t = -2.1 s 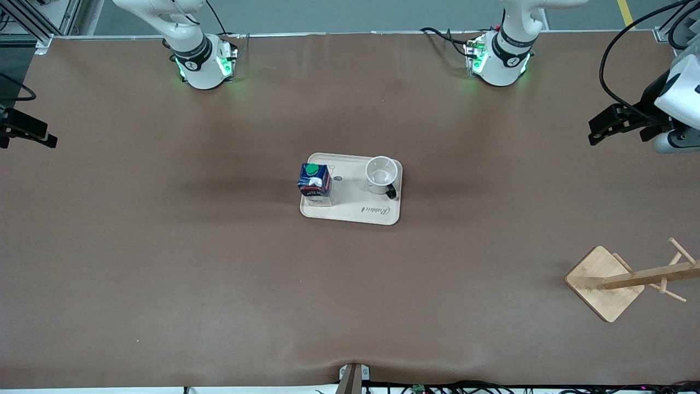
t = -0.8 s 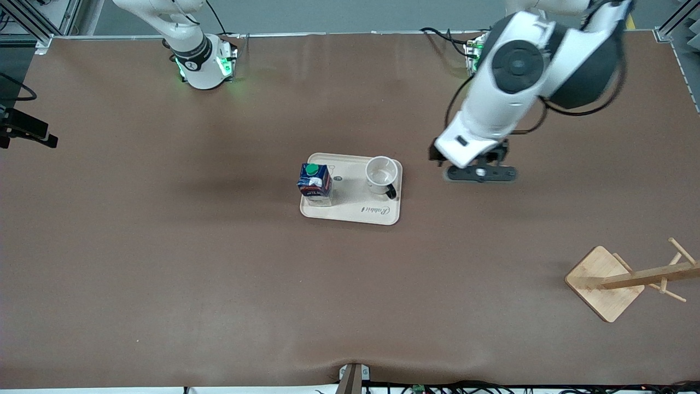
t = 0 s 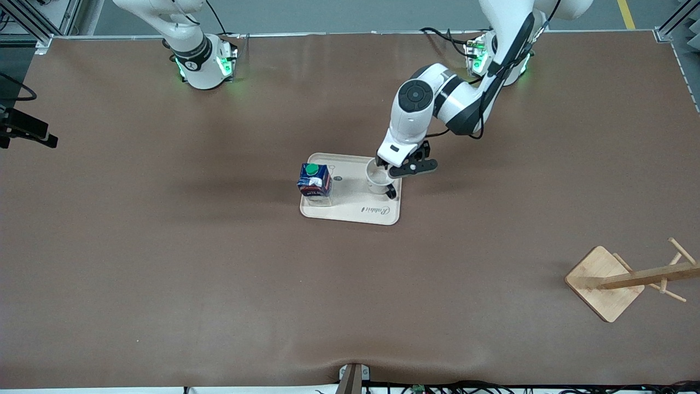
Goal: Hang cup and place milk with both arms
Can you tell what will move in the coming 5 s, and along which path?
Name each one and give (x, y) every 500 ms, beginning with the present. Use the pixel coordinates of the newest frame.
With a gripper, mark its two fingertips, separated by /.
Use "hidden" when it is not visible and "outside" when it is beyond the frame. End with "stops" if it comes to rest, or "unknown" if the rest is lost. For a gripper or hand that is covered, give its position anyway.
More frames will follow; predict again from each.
white smiley mug: (382, 176) (383, 177) (384, 179) (414, 177) (494, 171) (588, 171) (642, 179) (647, 196) (653, 213) (655, 222) (656, 230)
robot's left gripper: (386, 166)/(414, 161) (394, 172)/(405, 169) (394, 175)/(395, 175) (418, 173)/(420, 173) (508, 169)/(510, 169) (614, 170)/(616, 170) (670, 182)/(673, 183) (666, 216)/(668, 216) (674, 220)/(676, 221) (691, 215)/(694, 216) (691, 217)/(694, 218)
robot's right gripper: (10, 144)/(55, 143) (10, 144)/(55, 143) (11, 144)/(55, 143) (14, 147)/(58, 146) (22, 166)/(65, 166) (20, 184)/(63, 183) (20, 193)/(62, 192) (22, 194)/(64, 193) (30, 204)/(71, 203) (85, 220)/(121, 216) (191, 187)/(225, 187)

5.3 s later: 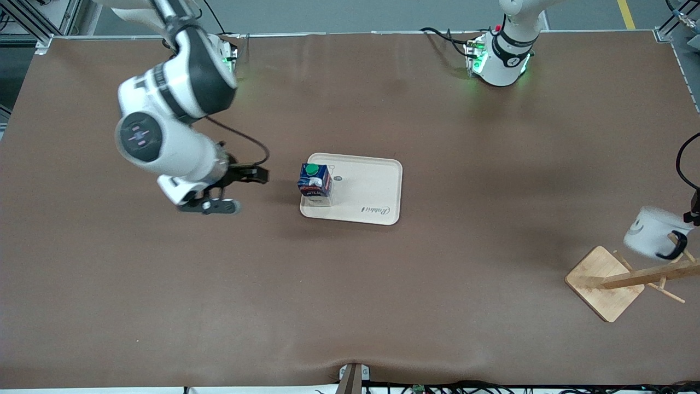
white smiley mug: (656, 234) (657, 241) (658, 247) (656, 254) (655, 255) (658, 250) (660, 247) (659, 248) (659, 248) (657, 251) (655, 254)
blue and white milk carton: (315, 184) (315, 184) (315, 184) (315, 184) (289, 193) (203, 206) (142, 210) (135, 204) (145, 195) (147, 191) (148, 187)
robot's left gripper: (688, 219)/(697, 222) (684, 222)/outside (678, 216)/outside (657, 188)/outside (638, 171)/(690, 174) (625, 157)/(675, 160) (613, 138)/(660, 139) (593, 125)/(639, 124) (598, 119)/(645, 117) stops
robot's right gripper: (227, 179)/(262, 180) (285, 162)/(319, 165) (291, 170)/(323, 175) (302, 170)/(332, 175) (292, 176)/(311, 180) (174, 199)/(194, 202) (95, 205)/(112, 207) (113, 197)/(128, 199) (105, 193)/(132, 197) (80, 194)/(114, 198) outside/(40, 191)

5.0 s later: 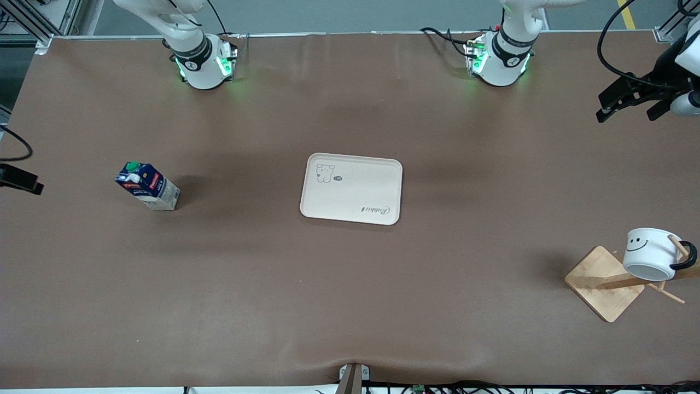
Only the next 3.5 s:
robot's left gripper: (600, 119)/(647, 117) (602, 118)/(649, 117) (613, 119)/(661, 118) (645, 130)/(692, 129) (665, 132)/outside (633, 136)/(679, 135) (603, 122)/(649, 121) (608, 119)/(657, 117)
robot's right gripper: outside/(40, 191) (14, 156)/(59, 156) (27, 151)/(70, 152) (15, 148)/(57, 151) stops

